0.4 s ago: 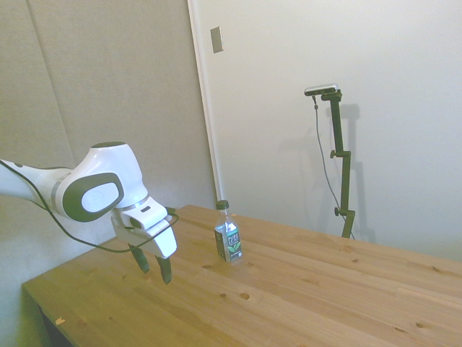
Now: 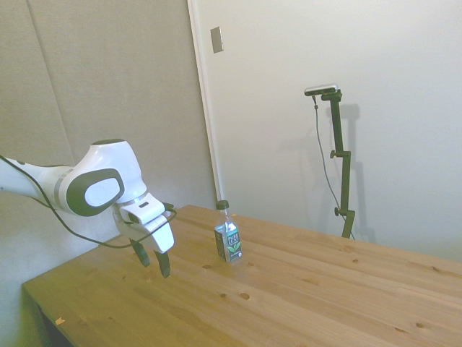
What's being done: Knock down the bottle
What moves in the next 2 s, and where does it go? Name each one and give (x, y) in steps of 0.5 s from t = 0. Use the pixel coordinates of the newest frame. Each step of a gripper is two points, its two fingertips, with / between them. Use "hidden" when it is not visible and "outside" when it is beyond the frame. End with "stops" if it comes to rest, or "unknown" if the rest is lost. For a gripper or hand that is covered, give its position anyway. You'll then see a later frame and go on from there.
robot gripper: (166, 277)/(147, 266) (194, 241)/(180, 231) (200, 236)/(189, 229) (206, 232)/(199, 227) (209, 229)/(204, 226)

